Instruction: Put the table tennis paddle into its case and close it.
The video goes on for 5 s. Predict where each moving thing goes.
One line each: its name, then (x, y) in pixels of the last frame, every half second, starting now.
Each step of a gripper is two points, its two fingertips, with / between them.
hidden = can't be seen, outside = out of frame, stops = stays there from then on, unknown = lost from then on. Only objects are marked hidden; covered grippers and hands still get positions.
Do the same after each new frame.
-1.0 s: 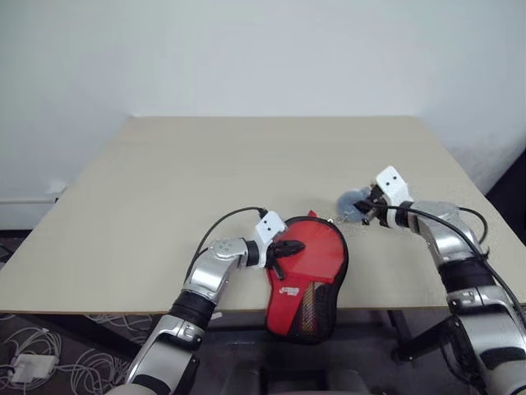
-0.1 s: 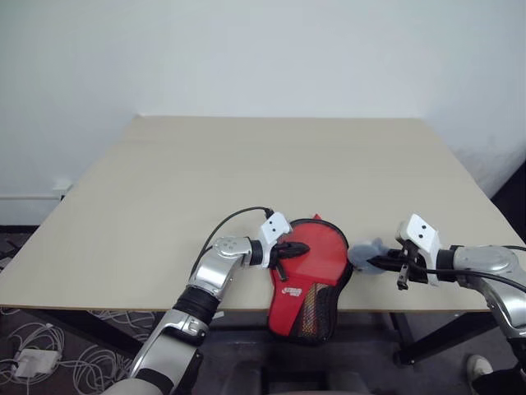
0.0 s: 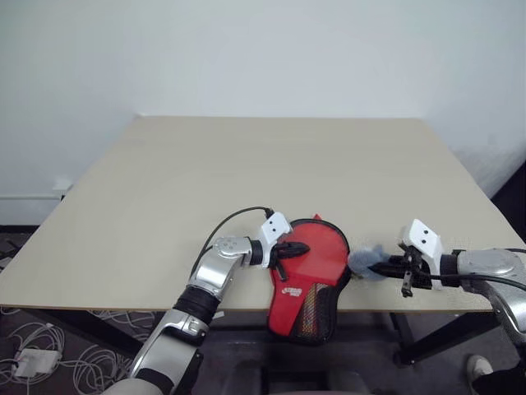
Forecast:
red table tennis paddle case: (310, 277) (305, 286) (302, 287) (303, 287) (305, 288) (303, 290) (301, 290) (303, 291) (301, 290) (299, 290) (297, 281)
blue plush zipper charm: (368, 263) (368, 292) (356, 288) (359, 289) (368, 303) (363, 324) (358, 347) (329, 346) (339, 333) (330, 332) (331, 330)
left gripper: (310, 247)/(308, 249) (312, 248)/(310, 250) (311, 249)/(310, 251) (322, 256)/(321, 258) (324, 258)/(322, 260) (325, 257)/(324, 259) (326, 254)/(325, 257) (328, 252)/(327, 254) (321, 248)/(320, 250) (306, 234)/(304, 237) (298, 236)/(297, 239)
right gripper: (367, 267)/(371, 263) (370, 299)/(372, 291) (358, 291)/(361, 285) (362, 293)/(365, 286) (372, 314)/(374, 304) (379, 313)/(376, 290) (391, 305)/(382, 266) (362, 304)/(362, 274) (351, 272)/(363, 253) (339, 249)/(344, 248) (325, 233)/(330, 230)

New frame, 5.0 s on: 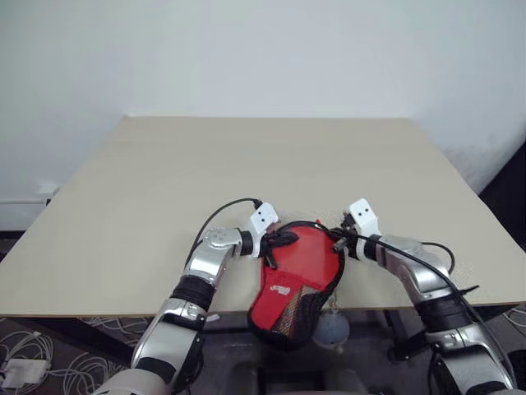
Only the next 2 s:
red table tennis paddle case: (297, 281) (291, 260) (288, 245) (291, 234) (293, 261)
blue plush zipper charm: (331, 330) (339, 304) (340, 256) (346, 258) (356, 263)
left gripper: (298, 236)/(297, 239) (296, 233)/(294, 235) (293, 232)/(291, 235) (255, 218)/(253, 222) (212, 217)/(210, 221)
right gripper: (325, 233)/(330, 230) (299, 208)/(305, 207) (289, 194)/(294, 193) (309, 181)/(314, 179) (299, 212)/(308, 202)

